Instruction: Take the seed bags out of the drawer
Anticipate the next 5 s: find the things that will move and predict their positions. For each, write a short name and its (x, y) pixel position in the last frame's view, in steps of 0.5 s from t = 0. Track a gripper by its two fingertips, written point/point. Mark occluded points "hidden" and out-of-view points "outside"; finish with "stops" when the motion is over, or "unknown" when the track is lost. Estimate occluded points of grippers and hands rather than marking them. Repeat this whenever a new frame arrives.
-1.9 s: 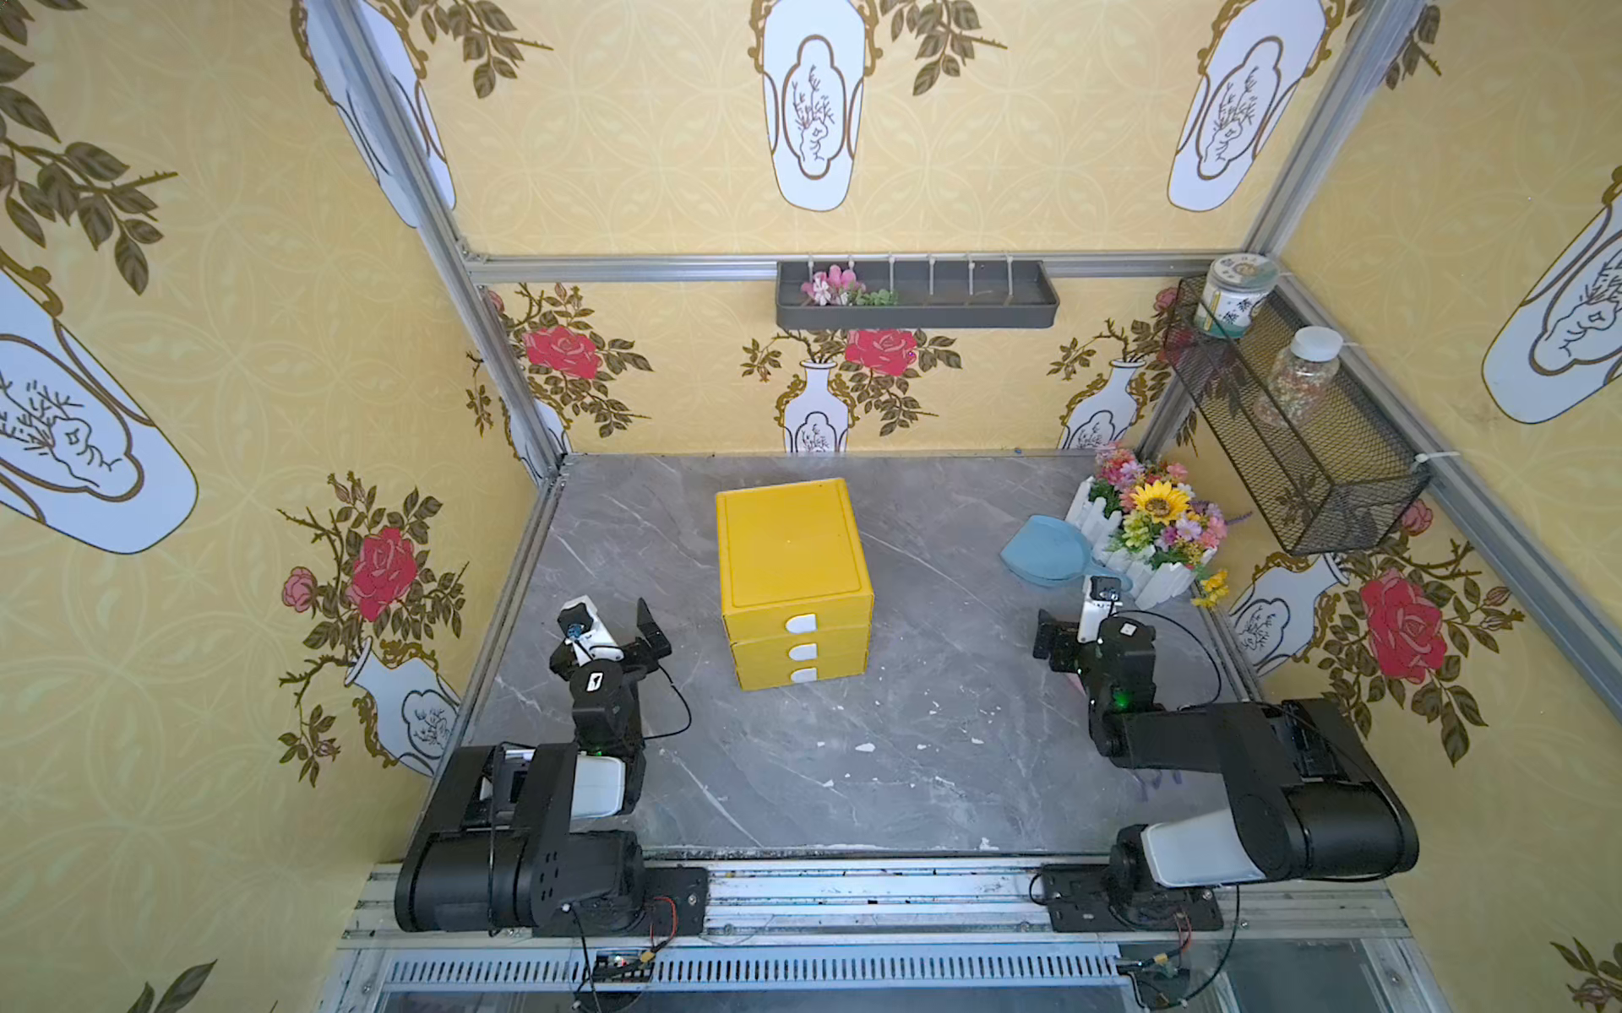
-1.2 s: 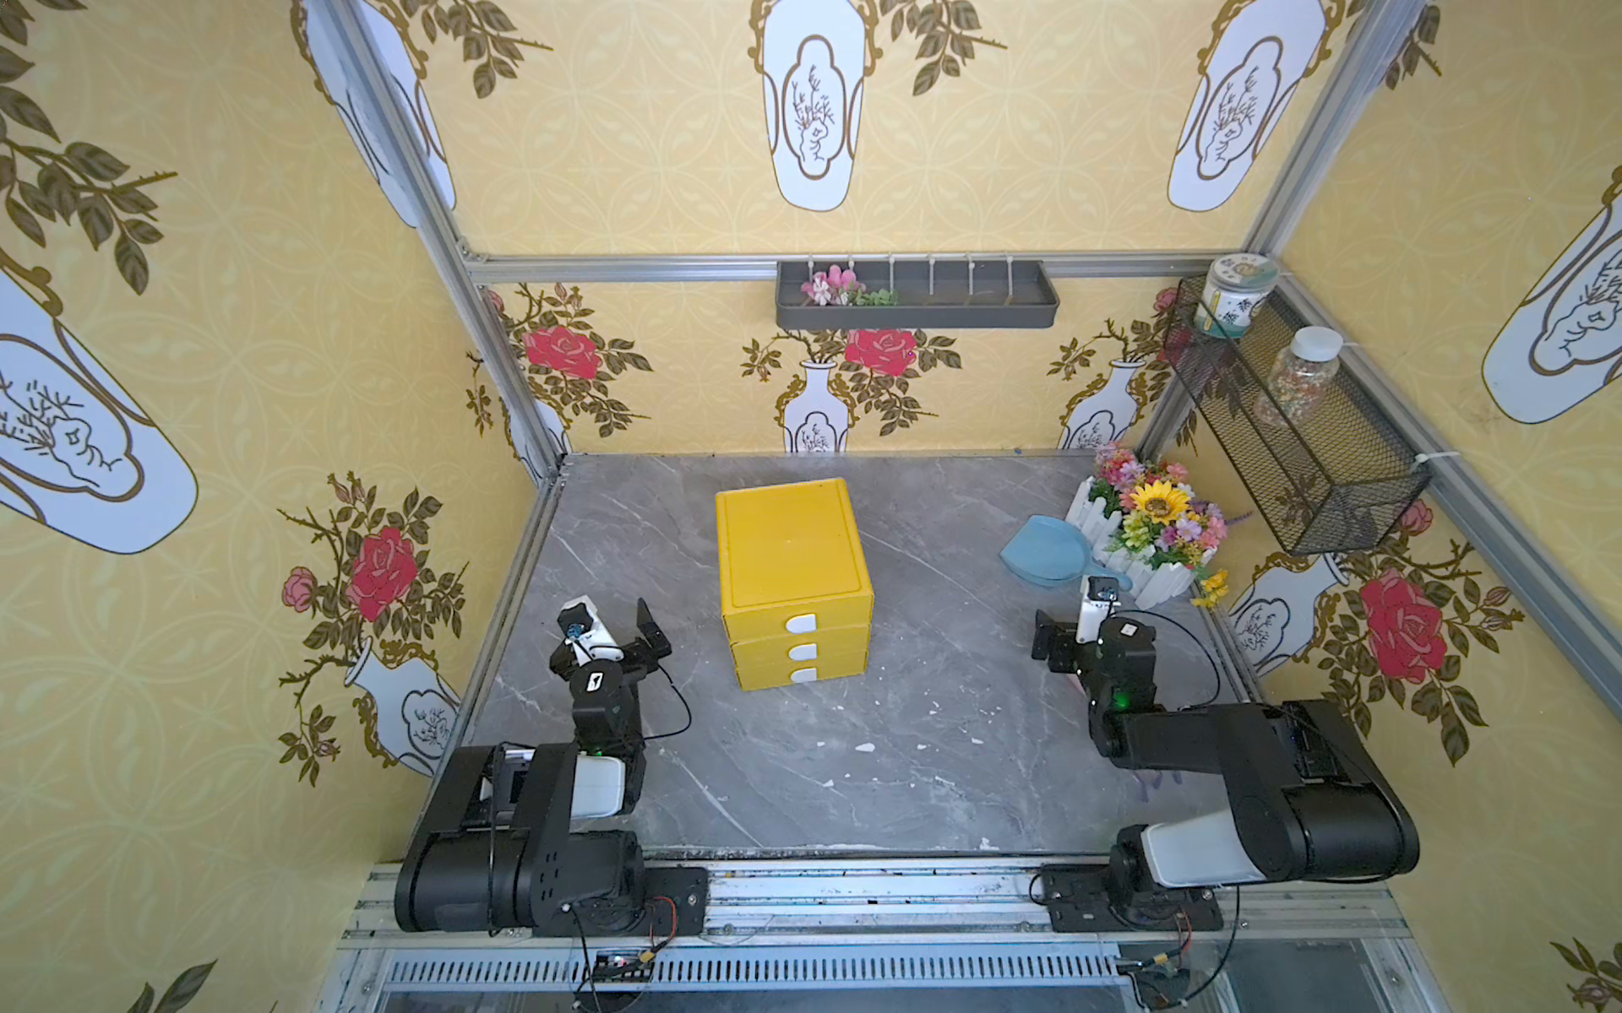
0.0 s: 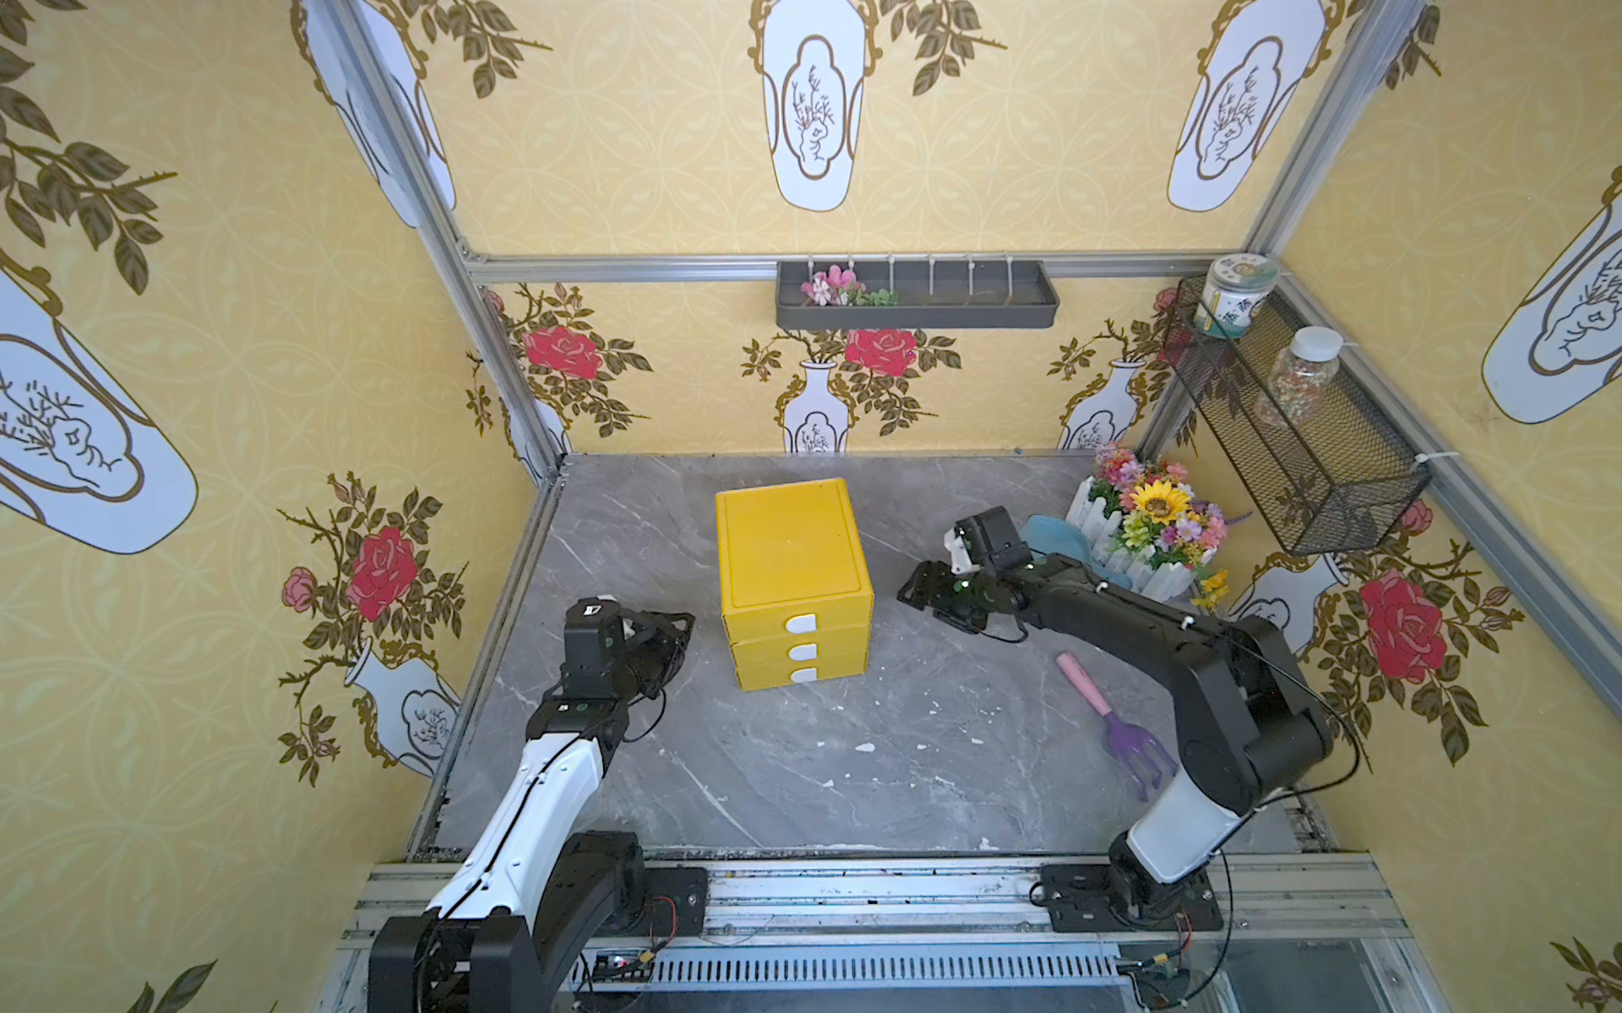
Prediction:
left gripper: (677, 615)/(694, 618) (715, 631)/(710, 653) (730, 625)/(723, 648) (745, 623)/(734, 647) (683, 594)/(689, 606) (639, 556)/(654, 561) (662, 546)/(664, 568) (687, 552)/(682, 580) (692, 562)/(692, 590) (700, 598)/(697, 620) (694, 603)/(689, 628)
right gripper: (900, 598)/(915, 577) (869, 567)/(867, 542) (864, 552)/(859, 529) (865, 539)/(862, 516) (897, 565)/(906, 540) (904, 610)/(917, 585) (884, 620)/(897, 593) (874, 615)/(887, 585) (869, 605)/(882, 575) (864, 595)/(872, 565) (849, 585)/(849, 555)

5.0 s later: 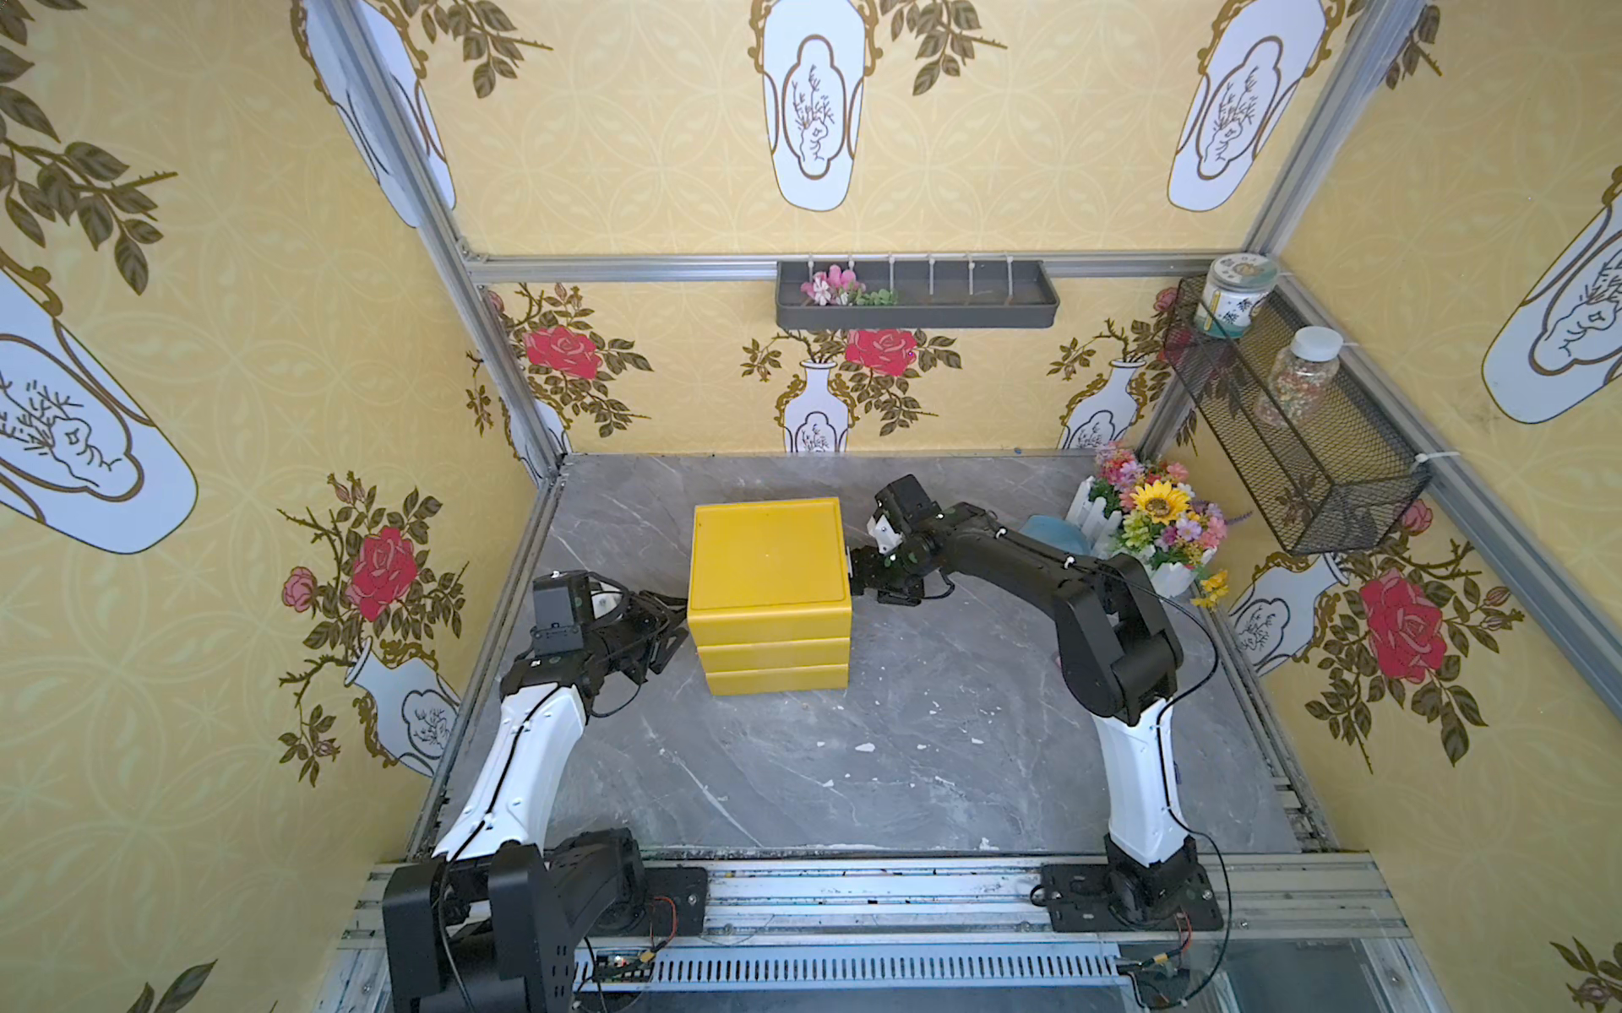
yellow top drawer: (770, 570) (770, 570) (770, 570) (770, 570) (773, 570) (803, 568) (816, 567) (816, 567) (819, 567) (851, 563) (874, 564)
pink flower seed bag: hidden hidden hidden hidden hidden (836, 562) (836, 562) (836, 562) (839, 562) (859, 560) (871, 562)
pink flower seed bag: hidden hidden hidden hidden hidden (839, 567) (839, 567) (839, 567) (841, 567) (865, 563) (880, 564)
left gripper: (694, 603)/(689, 628) (656, 534)/(666, 542) (684, 532)/(692, 542) (698, 536)/(705, 546) stops
right gripper: (849, 585)/(849, 555) (873, 564)/(889, 536) (859, 550)/(879, 522) (849, 551)/(867, 523) (851, 554)/(860, 540) (882, 547)/(890, 537) (903, 539)/(911, 529) (877, 547)/(883, 535) (874, 557)/(879, 544) (902, 553)/(905, 540) (920, 550)/(923, 537)

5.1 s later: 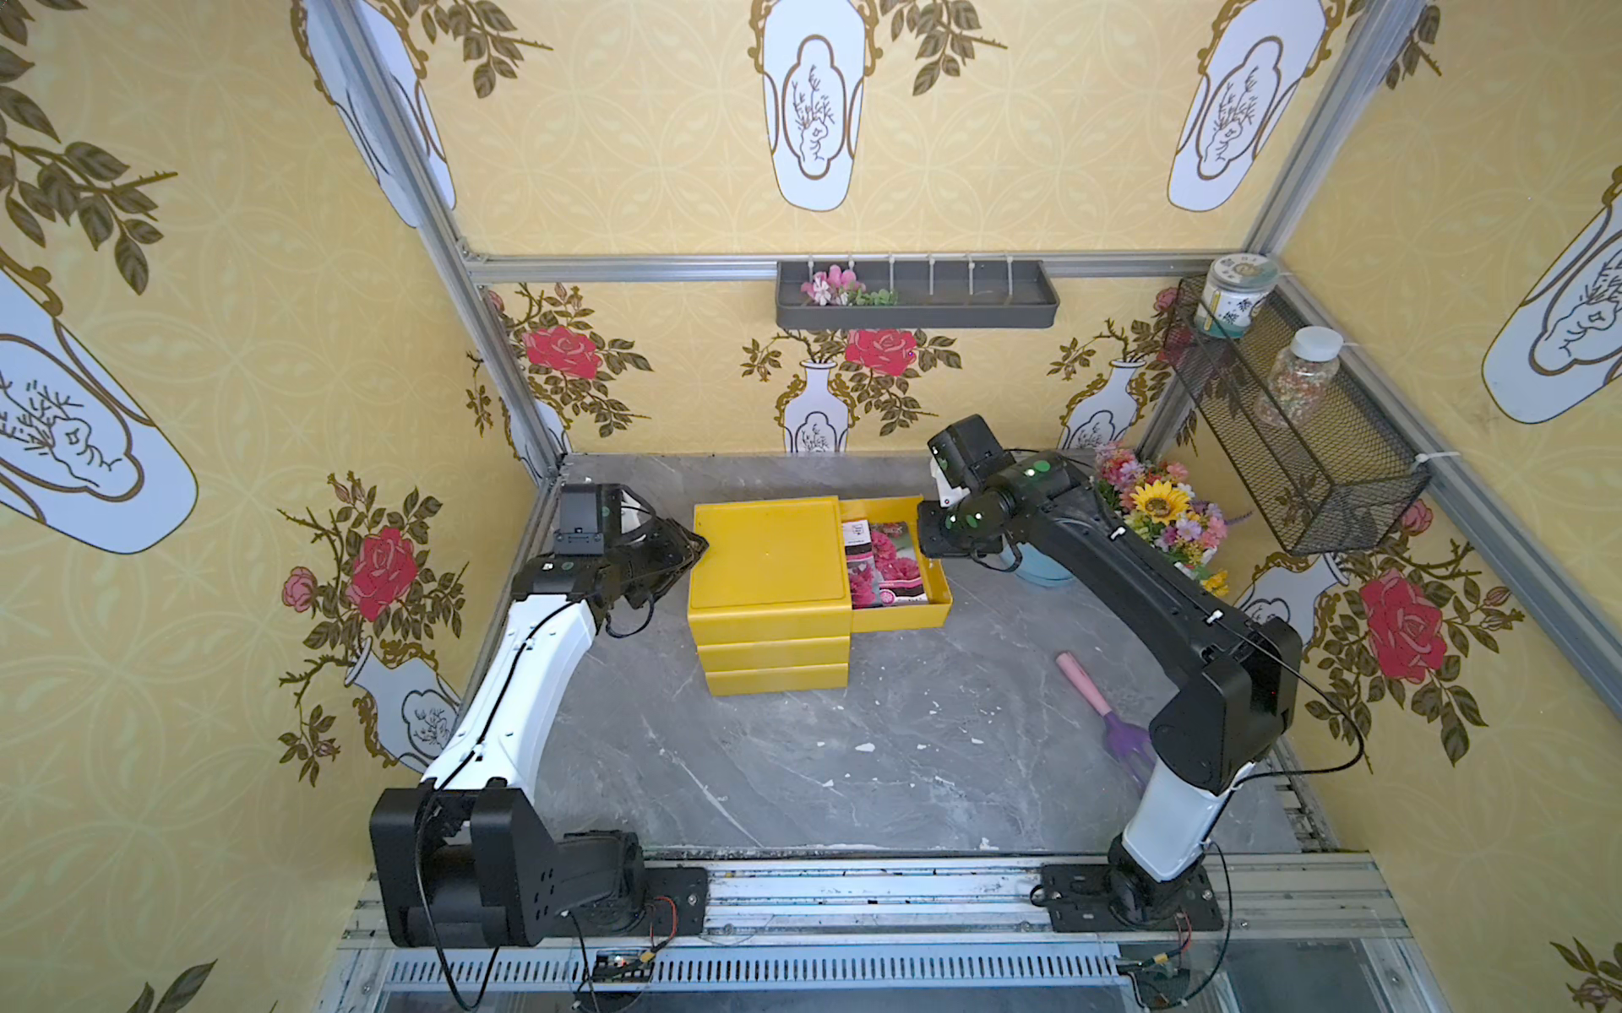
pink flower seed bag: (872, 562) (872, 562) (872, 562) (872, 562) (872, 561) (875, 551) (902, 526) (930, 501) (1020, 487) (996, 578) (976, 603)
right gripper: (922, 550)/(925, 537) (907, 524)/(910, 512) (873, 548)/(879, 527) (861, 565)/(866, 543) (860, 563)/(863, 551) (872, 549)/(875, 539) (913, 524)/(915, 514) (955, 498)/(957, 488) (1050, 482)/(1053, 472) (1021, 554)/(1024, 544) (999, 581)/(1000, 569)

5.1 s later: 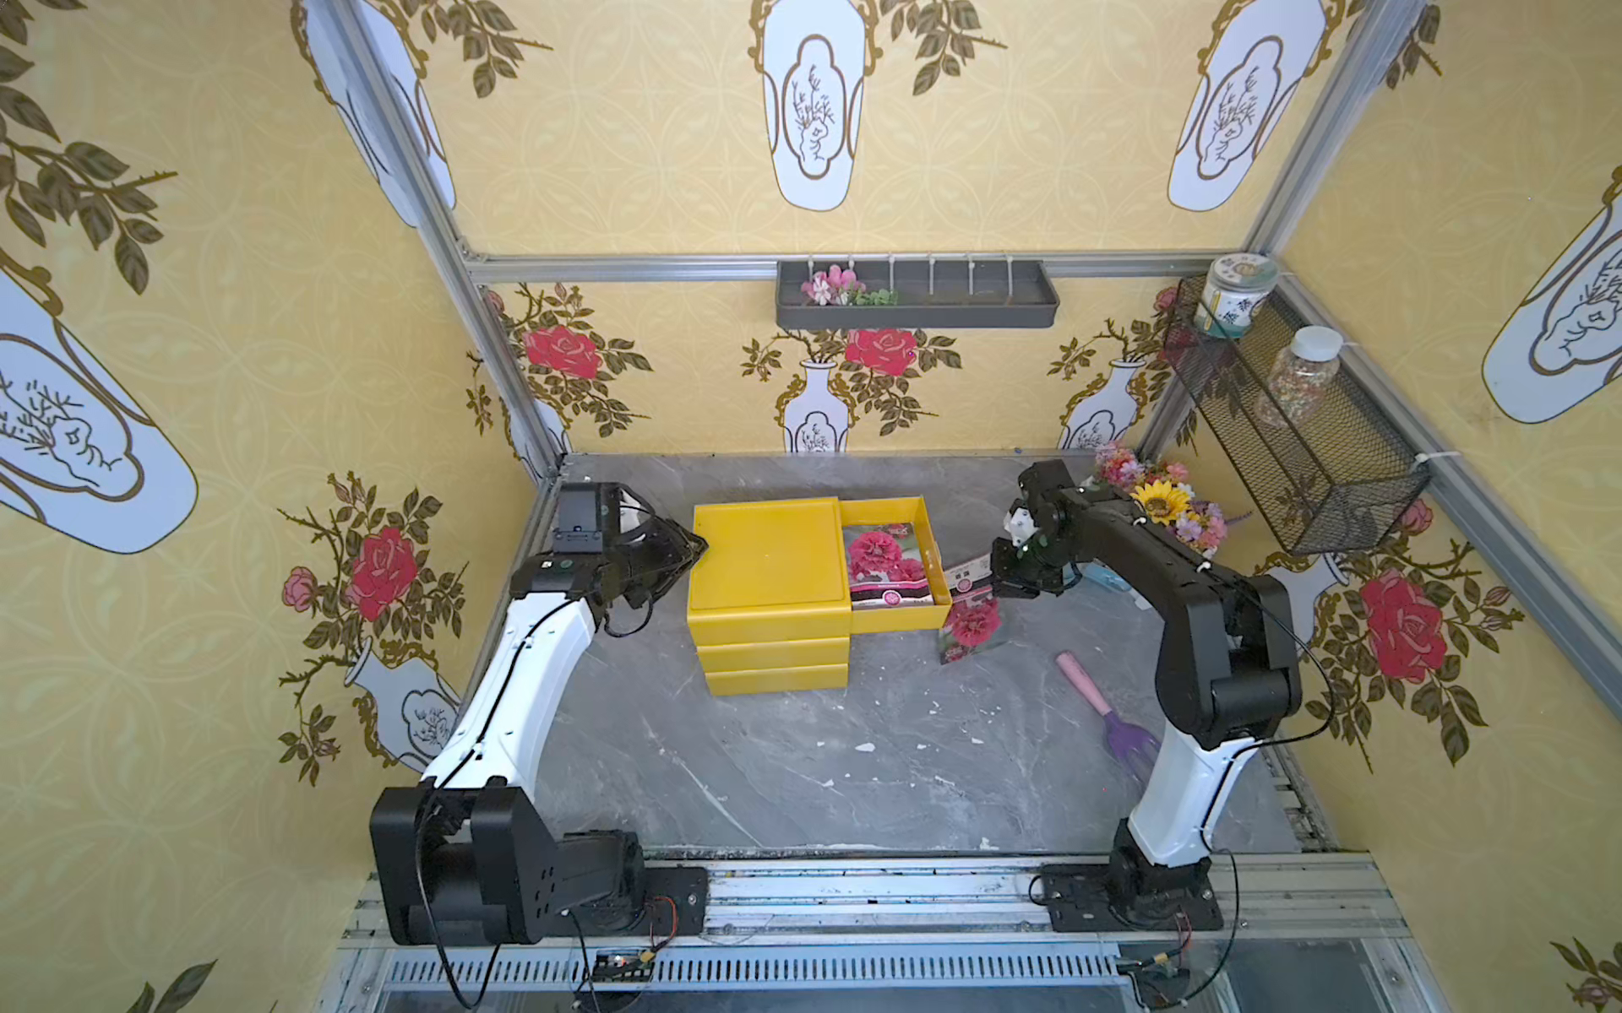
right gripper: (993, 588)/(993, 575) (995, 566)/(1000, 534) (971, 547)/(984, 518) (924, 563)/(937, 535) (893, 573)/(899, 544) (879, 571)/(879, 540) (871, 579)/(866, 547) (862, 572)/(860, 551) (866, 562)/(868, 533) (862, 562)/(864, 535) (855, 564)/(858, 543)

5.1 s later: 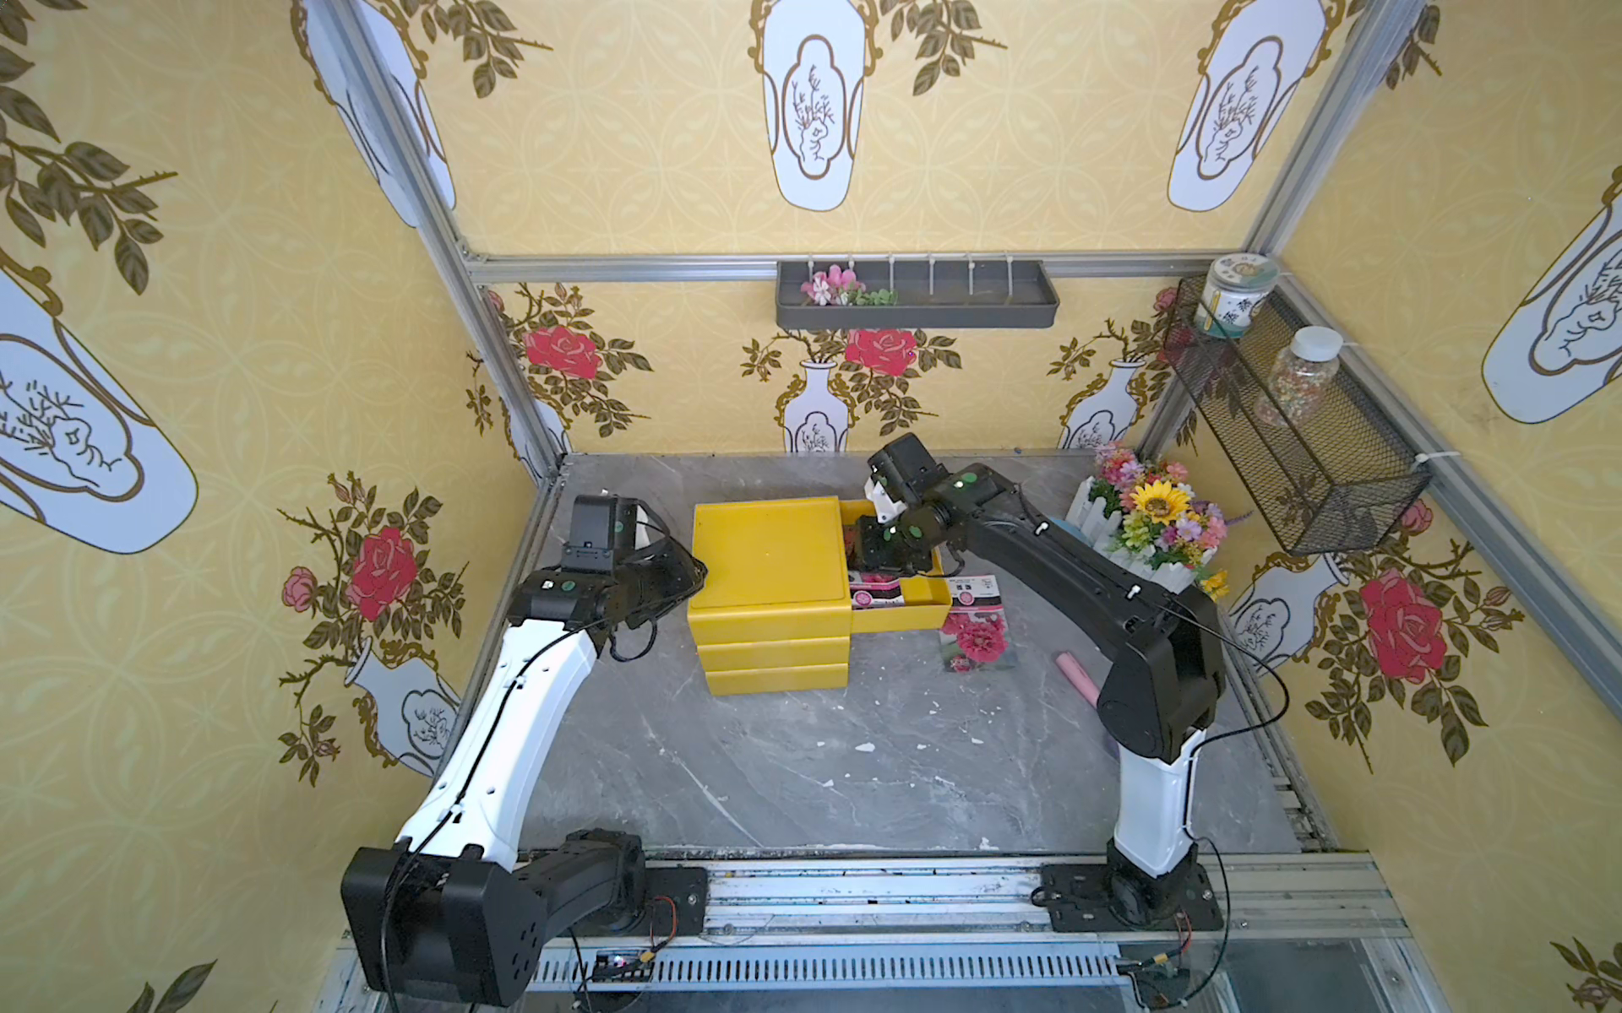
pink flower seed bag: (864, 565) (864, 565) (858, 565) (843, 565) (853, 562) (880, 555) (918, 534) (994, 509) (992, 572) (982, 629) (983, 643)
right gripper: (854, 565)/(857, 544) (867, 563)/(866, 533) (860, 564)/(860, 538) (850, 556)/(855, 542) (868, 549)/(874, 536) (896, 529)/(900, 517) (937, 495)/(942, 484) (1023, 472)/(1028, 462) (1017, 532)/(1022, 522) (1004, 588)/(1006, 566) (993, 572)/(1000, 541)

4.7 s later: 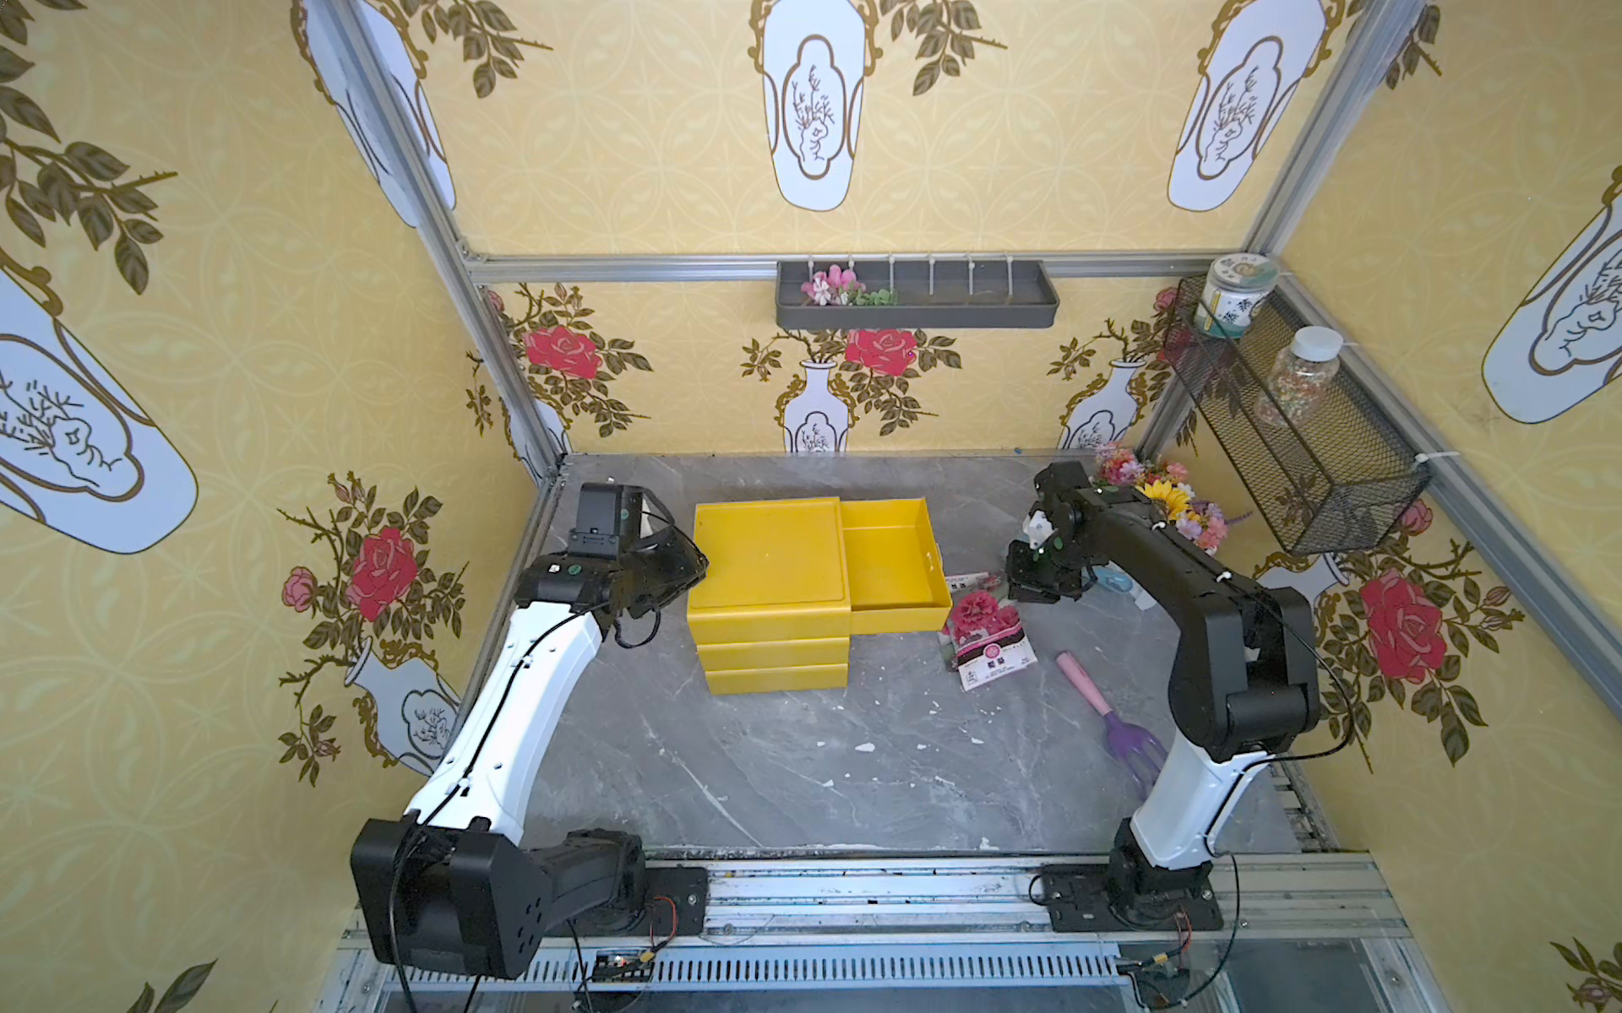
yellow top drawer: (877, 565) (877, 565) (869, 565) (803, 566) (758, 567) stops
right gripper: (1009, 595)/(1009, 562) (983, 557)/(993, 527) (933, 550)/(945, 517) (876, 553)/(891, 520) (836, 557)/(854, 522) (873, 560)/(894, 525) (884, 565)/(907, 532) (859, 565)/(884, 534) (836, 572)/(857, 539) (834, 582)/(844, 565) (861, 578)/(867, 565)

